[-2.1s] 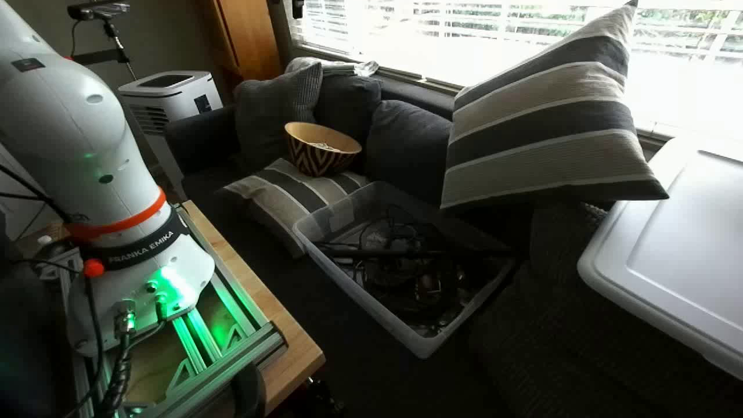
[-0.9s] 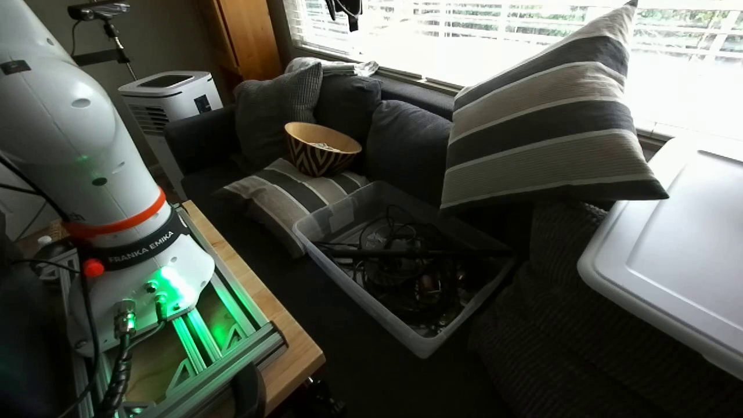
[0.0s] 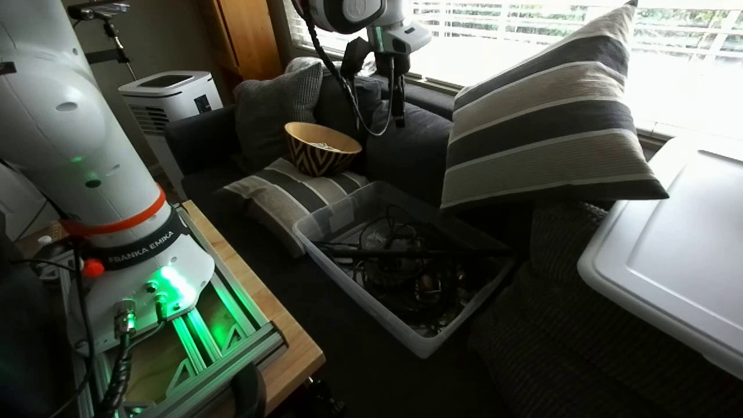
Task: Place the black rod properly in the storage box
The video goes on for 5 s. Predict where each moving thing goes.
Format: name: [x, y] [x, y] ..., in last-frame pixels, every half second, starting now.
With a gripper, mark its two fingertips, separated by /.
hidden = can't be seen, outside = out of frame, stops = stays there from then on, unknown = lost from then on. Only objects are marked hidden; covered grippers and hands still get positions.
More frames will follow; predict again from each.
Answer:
black robot gripper: [402, 128]/[396, 122] [392, 164]/[387, 157] [396, 193]/[391, 186] [401, 202]/[396, 195] [403, 208]/[398, 201] [406, 226]/[402, 219] [411, 245]/[407, 237] [414, 257]/[410, 249] stops

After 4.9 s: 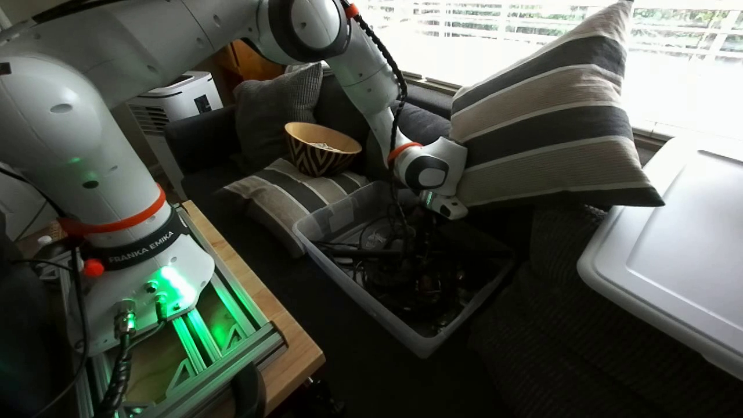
black robot gripper: [412, 258]/[410, 252] [408, 253]/[406, 248] [405, 250]/[403, 245] [404, 256]/[402, 250] [408, 260]/[405, 254] [412, 264]/[408, 256] [414, 264]/[410, 253] [410, 257]/[405, 246] [397, 243]/[392, 232] [384, 228]/[380, 219] [378, 218]/[373, 209]

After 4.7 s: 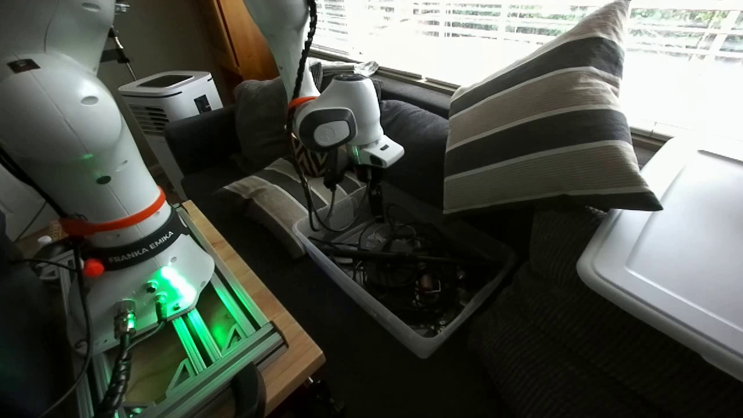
black robot gripper: [378, 222]/[374, 212] [377, 214]/[373, 206] [413, 217]/[408, 209] [452, 220]/[446, 212] [474, 240]/[469, 234] [479, 245]/[475, 240] [486, 250]/[483, 247] [493, 257]/[489, 254] [495, 265]/[491, 261] stops

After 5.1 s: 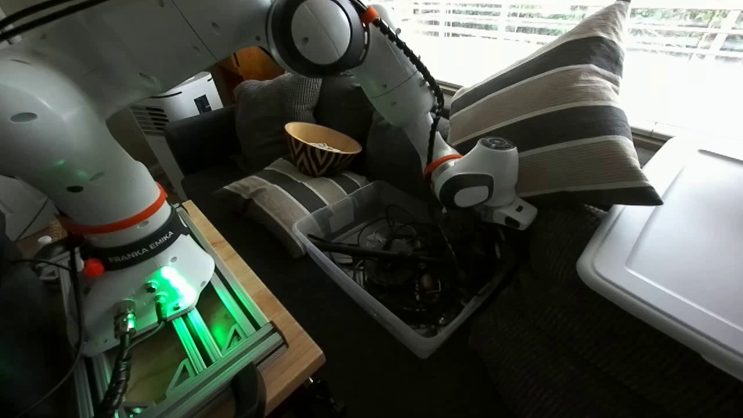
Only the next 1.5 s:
black robot gripper: [495, 268]/[491, 265] [476, 259]/[473, 256] [440, 240]/[437, 237] [401, 215]/[397, 212]

